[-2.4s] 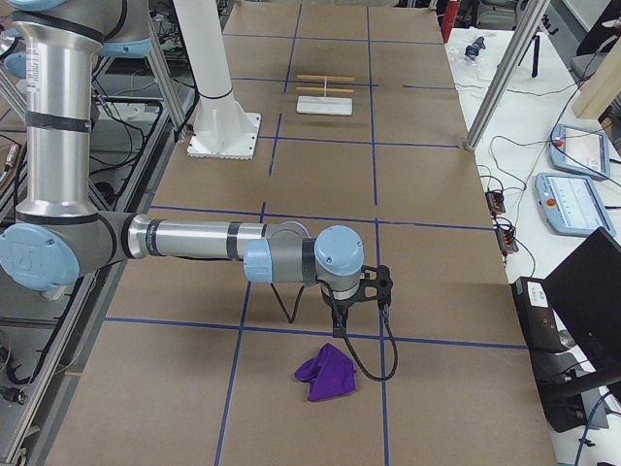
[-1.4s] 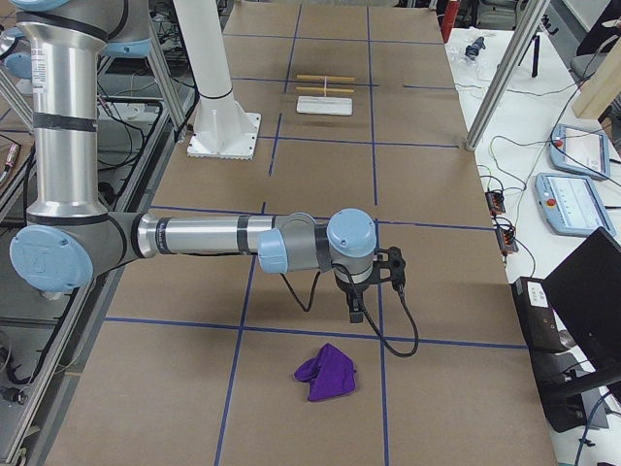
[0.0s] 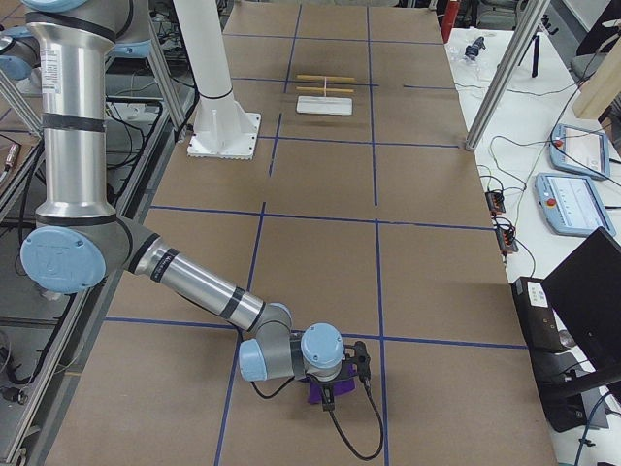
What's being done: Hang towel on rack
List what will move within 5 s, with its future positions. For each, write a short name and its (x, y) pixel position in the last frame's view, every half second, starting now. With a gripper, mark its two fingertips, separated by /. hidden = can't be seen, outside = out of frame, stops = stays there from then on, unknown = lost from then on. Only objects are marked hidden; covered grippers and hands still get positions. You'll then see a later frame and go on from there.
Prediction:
purple towel: (328, 373) (329, 373) (343, 348) (364, 301) (376, 239) (389, 176) (399, 118) (384, 94) (370, 70) (366, 64) (365, 62)
robot's left gripper: outside/(360, 5) outside/(361, 5) outside/(361, 5) outside/(364, 1) outside outside (385, 7)/(384, 9) (384, 21)/(387, 19) (374, 43)/(380, 38) (366, 56)/(374, 49) (359, 63)/(367, 56)
robot's right gripper: (323, 364)/(327, 399) (324, 370)/(327, 388) (338, 357)/(339, 361) (368, 293)/(369, 297) (397, 222)/(398, 226) (410, 166)/(410, 169) (396, 114)/(396, 117) (374, 81)/(374, 84) (360, 66)/(360, 69) (360, 60)/(359, 63) (358, 60)/(357, 63)

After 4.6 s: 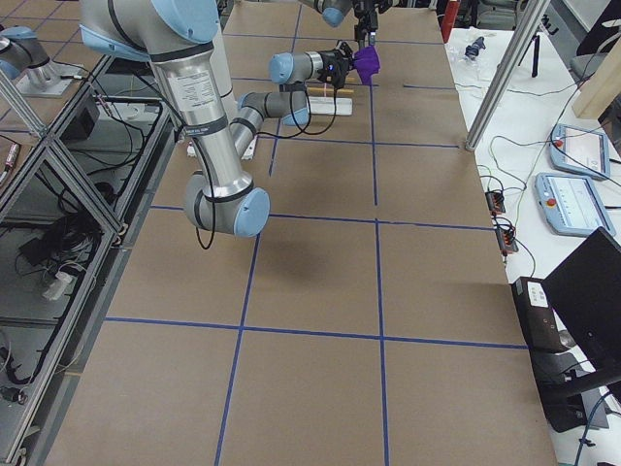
purple towel: (366, 63) (365, 62) (365, 60) (364, 59) (363, 58) (362, 57) (361, 57) (359, 56) (355, 55) stops
robot's left gripper: (365, 58)/(373, 51) (357, 65)/(365, 58) (353, 68)/(361, 61) (353, 67)/(361, 61) (352, 68)/(360, 62) stops
robot's right gripper: (359, 60)/(358, 63) (357, 60)/(357, 63) (358, 58)/(357, 60) (357, 58)/(356, 60) (355, 55)/(355, 58) (356, 53)/(355, 56) (354, 53)/(354, 56) (351, 52)/(351, 55) (347, 51)/(346, 54) stops

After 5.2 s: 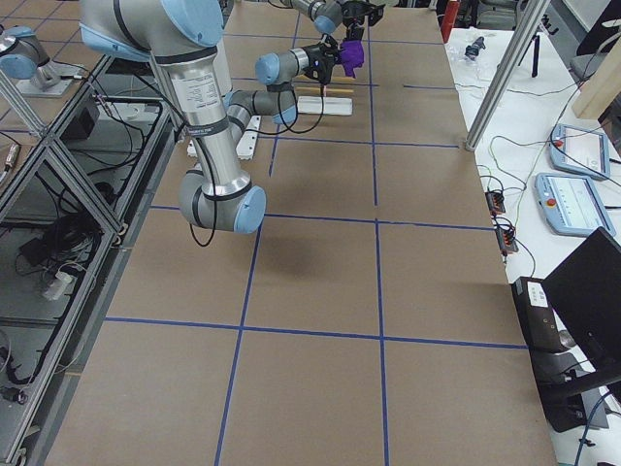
purple towel: (351, 56) (350, 72) (348, 88) (347, 97) (346, 98) (355, 81) (353, 73) (337, 79) (330, 80) (328, 79) (325, 78)
robot's left gripper: (354, 66)/(355, 66) (355, 65)/(355, 65) (356, 65)/(356, 65) (358, 63)/(358, 62) (356, 53)/(356, 53) (365, 35)/(365, 35) (369, 29)/(369, 29) (350, 38)/(350, 37) (335, 31)/(335, 31) (338, 23)/(338, 23) (342, 22)/(342, 22)
robot's right gripper: (344, 51)/(344, 53) (345, 50)/(344, 55) (341, 42)/(339, 65) (335, 51)/(333, 79) (364, 68)/(362, 97) (384, 95)/(381, 121) (395, 121)/(394, 143) (395, 153)/(399, 171) (382, 183)/(389, 205) (374, 200)/(382, 224) (373, 208)/(380, 232)

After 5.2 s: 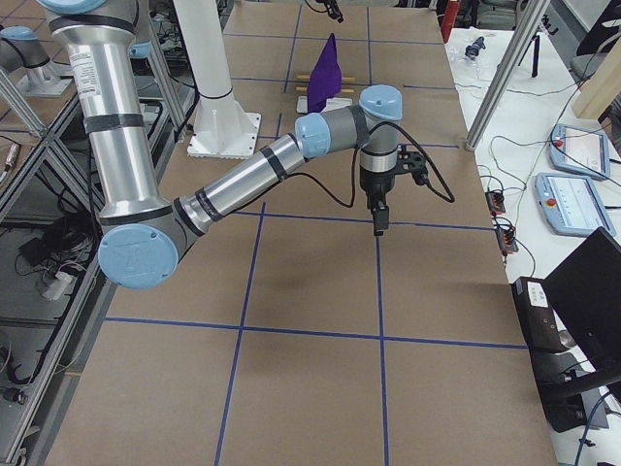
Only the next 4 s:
purple towel: (324, 78) (323, 87) stops
robot's left gripper: (344, 25)/(344, 26) (344, 15)/(345, 30) (357, 1)/(352, 19) outside/(374, 3) outside outside/(350, 4) stops
robot's right gripper: (372, 210)/(379, 234) (366, 219)/(374, 244) (355, 240)/(365, 267) (344, 278)/(351, 312) (343, 309)/(349, 345) (344, 310)/(347, 347) stops

